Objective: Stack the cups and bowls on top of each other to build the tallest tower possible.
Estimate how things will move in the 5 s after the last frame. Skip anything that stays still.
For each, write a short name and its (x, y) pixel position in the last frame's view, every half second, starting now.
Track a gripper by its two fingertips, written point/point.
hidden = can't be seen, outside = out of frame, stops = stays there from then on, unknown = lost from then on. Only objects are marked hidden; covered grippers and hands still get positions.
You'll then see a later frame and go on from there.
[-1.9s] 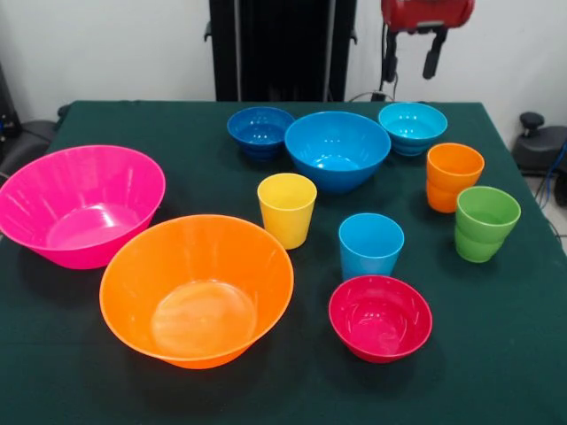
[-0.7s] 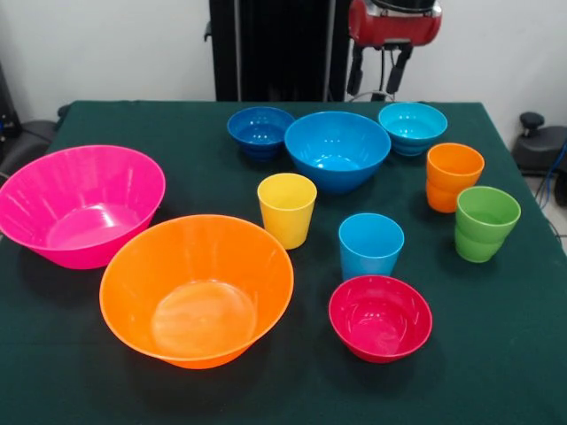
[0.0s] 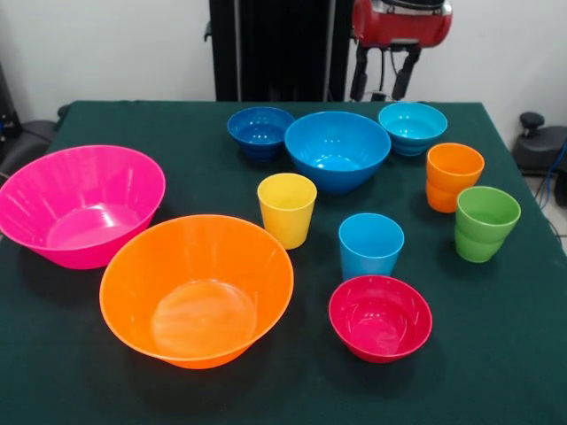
gripper: (397, 96)/(366, 97) (398, 136)/(368, 138) (399, 171)/(367, 173) (391, 150)/(355, 152) (311, 125)/(270, 123) (284, 137)/(244, 134) (336, 154)/(300, 155) (348, 163)/(314, 165) (338, 179)/(304, 180) (343, 203)/(311, 206) (345, 212)/(314, 215)

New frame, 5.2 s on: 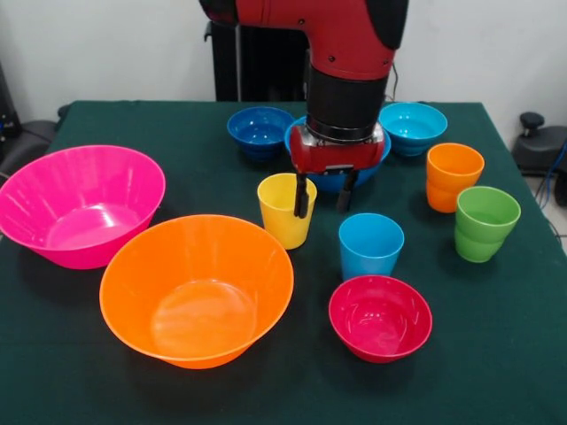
yellow cup: (287, 210) (287, 210) (287, 210) (287, 210) (288, 207) (289, 202) (286, 202) (283, 201) (272, 208) (284, 215) (284, 214)
gripper: (344, 213)/(314, 216) (342, 202)/(311, 205) (341, 185)/(310, 187) (340, 189)/(309, 191) (334, 195)/(306, 198) (327, 204)/(301, 207) (323, 208)/(297, 211) (317, 200)/(289, 202) (316, 195)/(287, 197) (318, 195)/(289, 197) (322, 196)/(294, 199)

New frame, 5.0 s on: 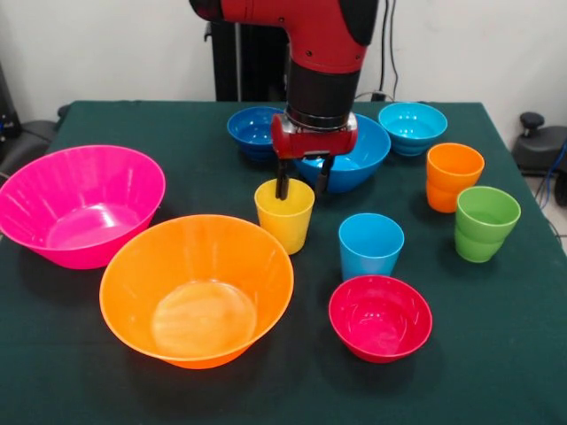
yellow cup: (284, 215) (284, 205) (287, 200) (287, 200) (288, 199) (275, 201) (277, 194) (271, 136) (253, 133) (241, 152) (234, 174)
gripper: (321, 195)/(292, 198) (326, 202)/(299, 205) (328, 204)/(301, 207) (328, 204)/(301, 207) (321, 205)/(305, 207) (302, 205)/(302, 205) (304, 202)/(304, 202) (305, 143)/(305, 143) (286, 129)/(286, 129) (276, 155)/(276, 155) (274, 174)/(274, 174)

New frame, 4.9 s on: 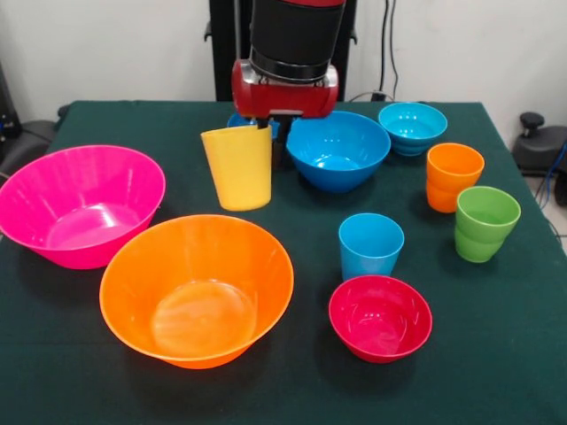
yellow cup: (238, 166) (215, 203) (211, 242) (221, 269) (215, 270) (200, 271) (204, 277) (221, 291) (221, 310) (214, 318) (203, 322)
large orange bowl: (197, 290) (197, 290) (197, 290) (197, 290) (197, 290) (197, 290) (197, 290) (198, 290) (196, 295) (193, 299) (192, 301)
gripper: (275, 169)/(275, 169) (263, 200)/(263, 200) (246, 238)/(246, 238) (259, 269)/(259, 269) (256, 268)/(256, 268) (241, 264)/(241, 264) (242, 270)/(242, 270) (265, 283)/(265, 283) (263, 308)/(263, 308) (257, 319)/(257, 319) (248, 318)/(248, 318)

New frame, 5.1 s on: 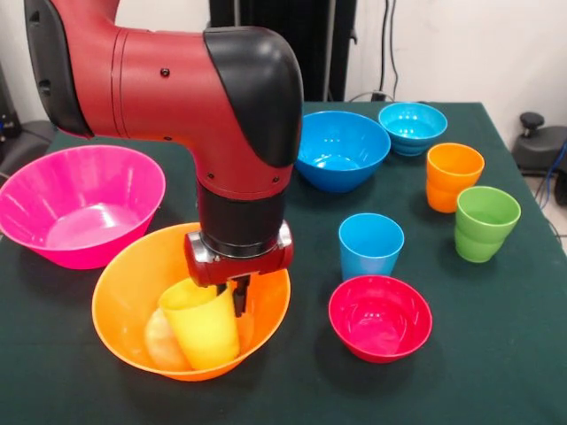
yellow cup: (200, 322) (182, 317) (181, 313) (183, 305) (196, 290) (201, 296) (201, 320) (198, 336) (191, 340) (187, 338) (186, 337)
large orange bowl: (191, 301) (191, 301) (191, 301) (191, 299) (191, 299) (191, 299) (189, 315) (188, 327) stops
gripper: (244, 317)/(244, 317) (222, 311)/(222, 311) (219, 307)/(219, 307) (222, 302)/(222, 302) (234, 288)/(234, 288) (240, 302)/(240, 302) (240, 329)/(240, 329) (240, 358)/(240, 358) (235, 351)/(235, 351) (228, 341)/(228, 341) (228, 341)/(228, 341)

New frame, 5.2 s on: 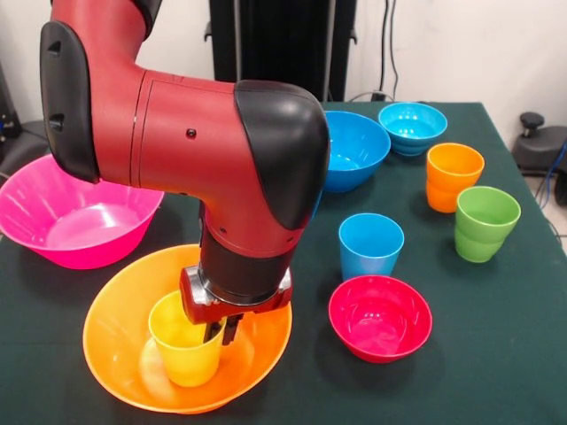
yellow cup: (186, 336) (187, 336) (187, 336) (192, 335) (203, 335) (204, 334) (206, 325) (210, 304) stops
large orange bowl: (188, 328) (188, 328) (188, 328) (188, 328) (188, 328) (191, 326) (197, 322) (211, 315) stops
gripper: (228, 343)/(228, 343) (228, 347)/(228, 347) (229, 349)/(229, 349) (229, 350)/(229, 350) (239, 347)/(220, 352) (249, 346)/(215, 356) (253, 337)/(220, 346) (275, 270)/(243, 280) (271, 239)/(236, 249) (316, 203)/(282, 214) (410, 187)/(380, 201)

